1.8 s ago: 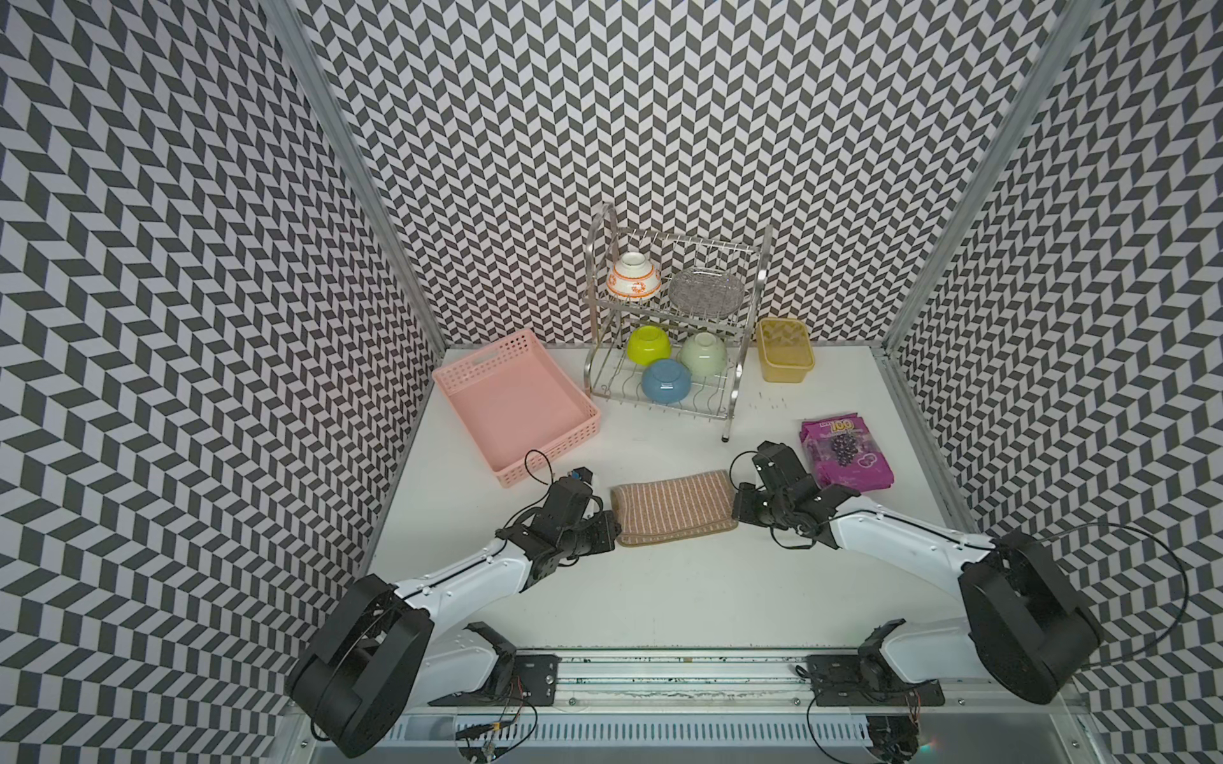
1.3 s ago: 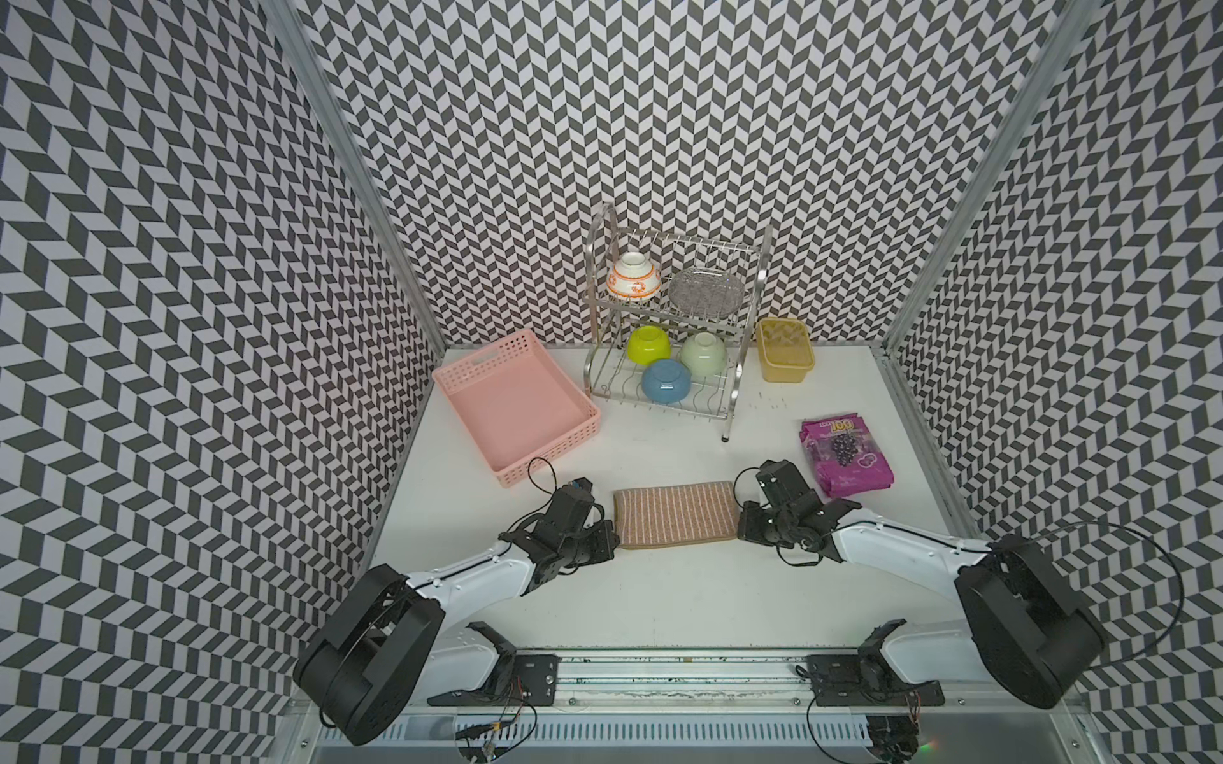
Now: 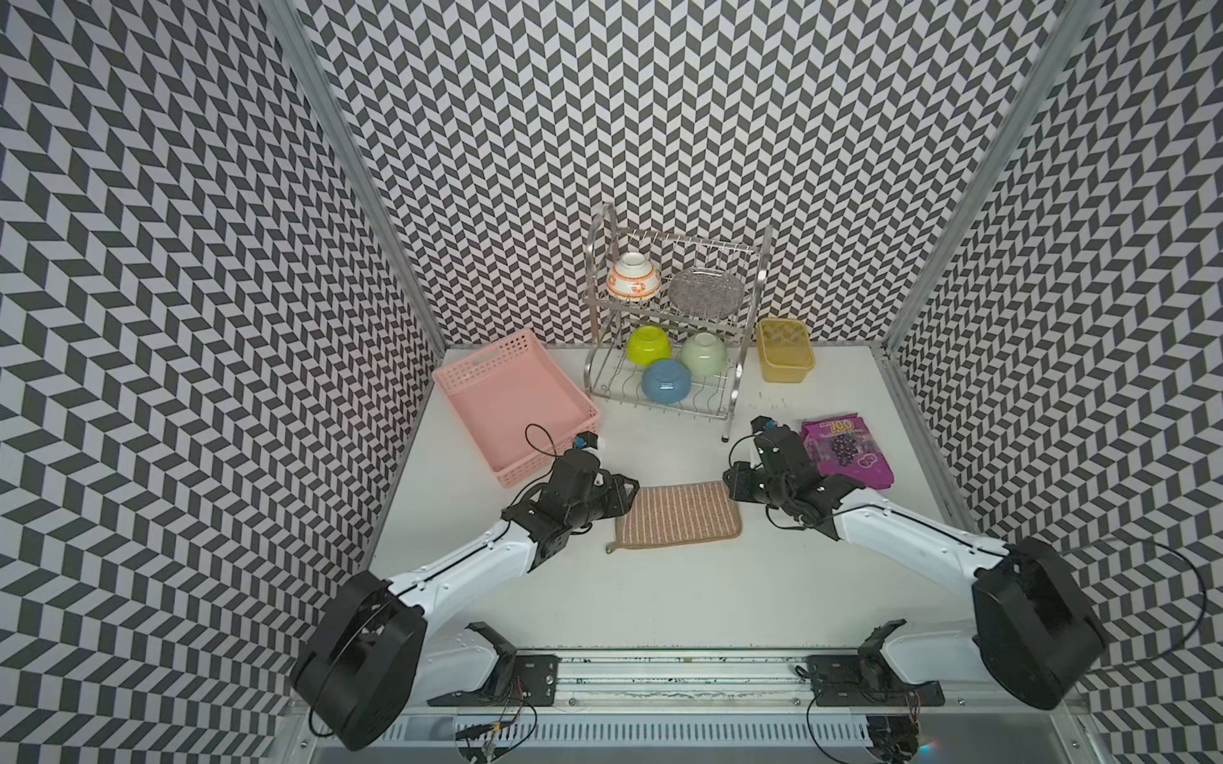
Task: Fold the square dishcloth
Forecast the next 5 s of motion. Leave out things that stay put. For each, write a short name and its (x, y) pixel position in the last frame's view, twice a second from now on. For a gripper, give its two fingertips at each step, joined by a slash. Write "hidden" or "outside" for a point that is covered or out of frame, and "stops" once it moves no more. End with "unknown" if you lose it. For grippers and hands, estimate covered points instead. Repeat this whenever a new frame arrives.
brown striped dishcloth: (678, 514) (678, 513) (678, 510) (684, 504) (683, 504) (680, 504) (677, 504) (680, 503) (697, 494) (709, 493) (699, 494)
robot's left gripper: (622, 489)/(638, 486) (629, 499)/(642, 496) (619, 502)/(631, 499) (623, 495)/(638, 492) (619, 477)/(642, 473) (603, 509)/(628, 505) (596, 515)/(621, 510) (596, 517)/(618, 513) (615, 517)/(635, 513) (640, 516)/(658, 510) (654, 514)/(661, 512)
robot's right gripper: (723, 476)/(730, 477) (709, 491)/(715, 492) (716, 487)/(722, 488) (742, 480)/(748, 481) (746, 482)/(758, 485) (733, 509)/(745, 511) (725, 511)/(737, 513) (729, 511)/(739, 512) (762, 505)/(763, 505) (775, 497)/(777, 497) (752, 479)/(753, 479)

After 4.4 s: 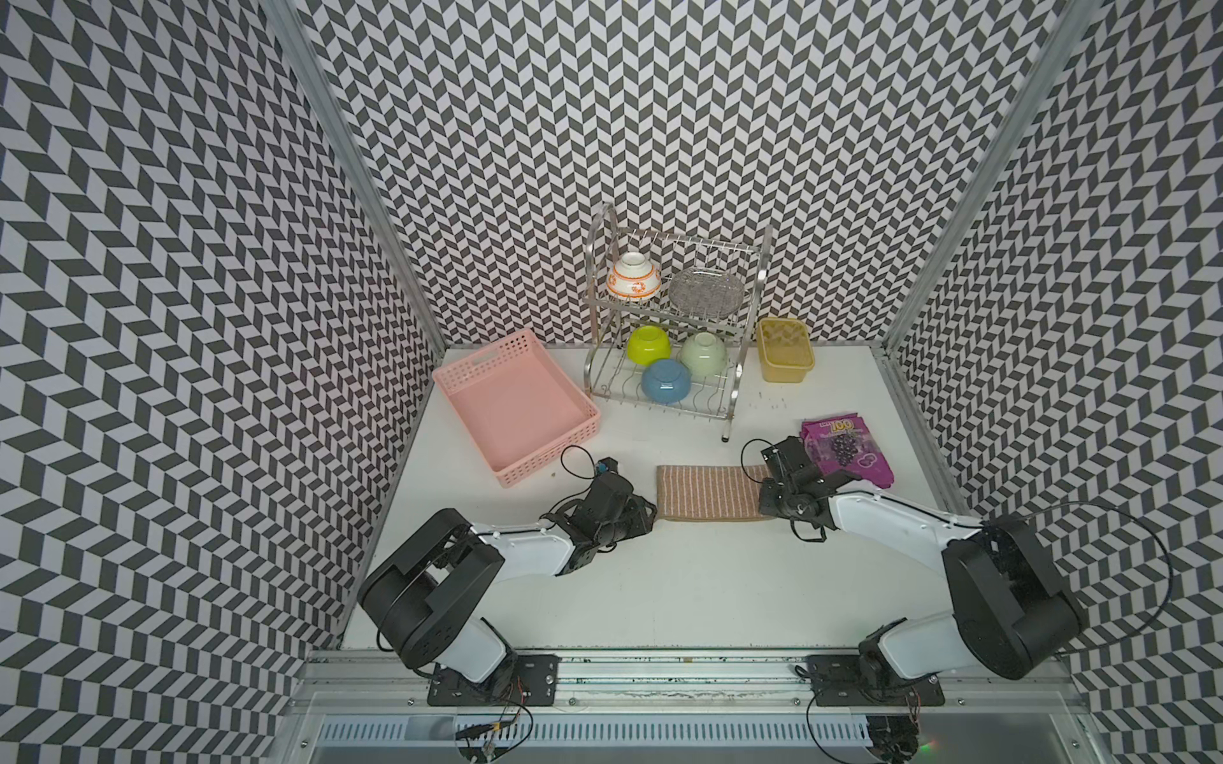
brown striped dishcloth: (711, 493) (701, 494) (690, 494) stops
robot's left gripper: (637, 515)/(655, 510) (650, 514)/(660, 511) (657, 516)/(660, 515) (657, 516)/(660, 515) (661, 518)/(664, 517) (662, 519)/(665, 517) (663, 518)/(666, 517) (661, 517)/(668, 514) (642, 510)/(650, 506) (676, 481)/(687, 480) (676, 497)/(686, 496)
robot's right gripper: (776, 500)/(777, 500) (760, 484)/(762, 484) (714, 479)/(715, 479) (680, 495)/(681, 495) (670, 504)/(671, 504) (668, 504)/(669, 503) (664, 504)/(667, 504) (659, 487)/(669, 486) (705, 481)/(715, 481) (721, 489)/(731, 490) (712, 501)/(721, 502)

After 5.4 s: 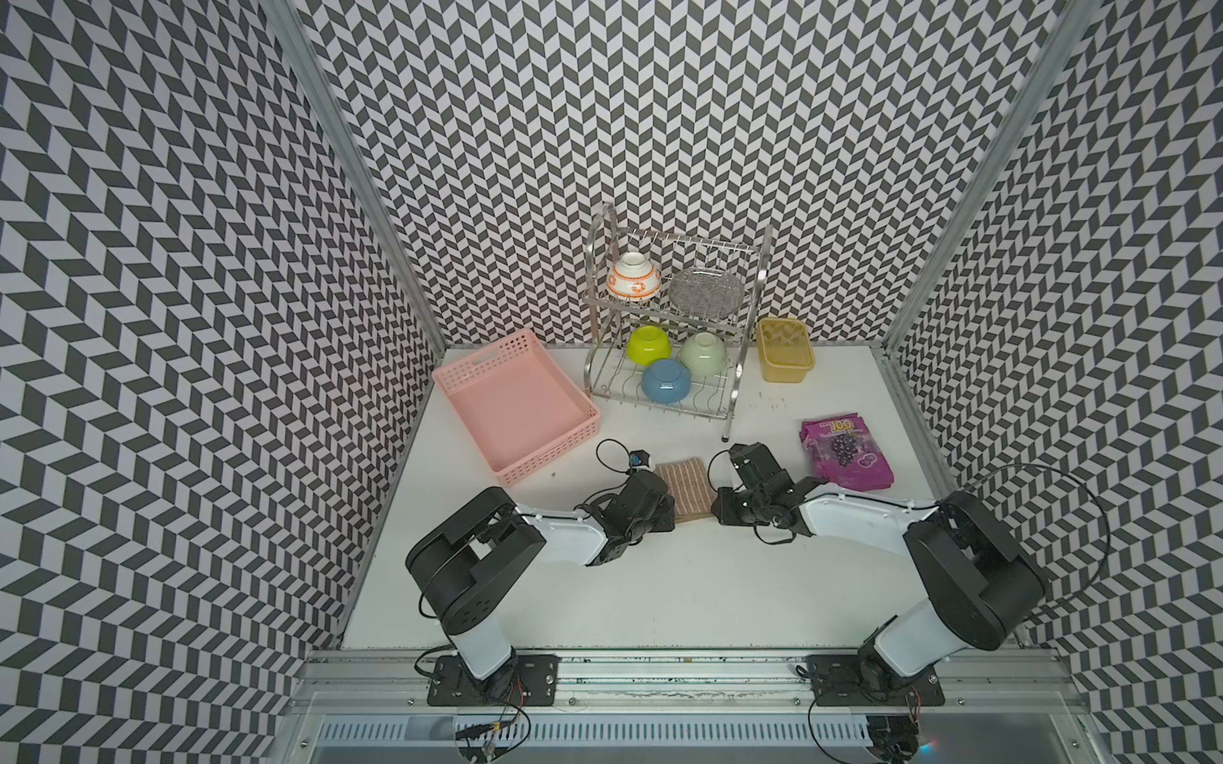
robot's left gripper: (661, 503)/(670, 502) (658, 495)/(672, 494) (662, 466)/(674, 465) (654, 474)/(664, 473) (648, 471)/(658, 470) (650, 461)/(661, 460) (670, 457)/(680, 456) (671, 461)/(681, 460) (668, 456)/(678, 455) (670, 492)/(681, 492) (658, 502)/(668, 500)
robot's right gripper: (712, 509)/(721, 510) (718, 494)/(727, 494) (692, 459)/(699, 459) (683, 473)/(690, 473) (688, 467)/(695, 467) (694, 462)/(701, 462) (693, 453)/(700, 453) (697, 452)/(704, 453) (707, 449)/(719, 449) (718, 484)/(730, 485) (712, 486)/(724, 486)

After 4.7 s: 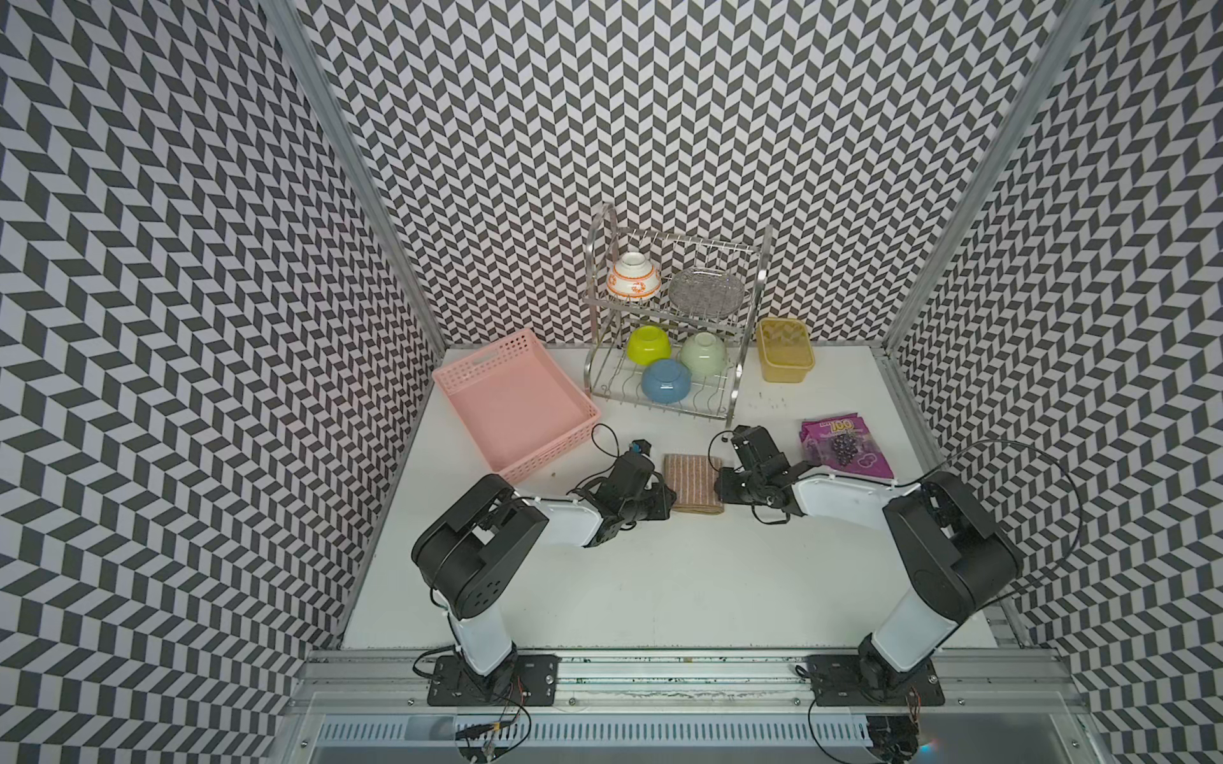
robot's left gripper: (665, 498)/(675, 497) (652, 500)/(668, 497) (627, 463)/(655, 457) (542, 455)/(587, 436) (492, 470)/(539, 444) (472, 452)/(520, 431) (466, 462)/(517, 448) (484, 454)/(535, 448) (475, 441)/(524, 432) stops
robot's right gripper: (715, 486)/(727, 487) (713, 482)/(725, 482) (726, 440)/(755, 441) (753, 415)/(802, 421) (767, 425)/(820, 426) (821, 431)/(873, 443) (822, 439)/(872, 447) (803, 437)/(850, 434) stops

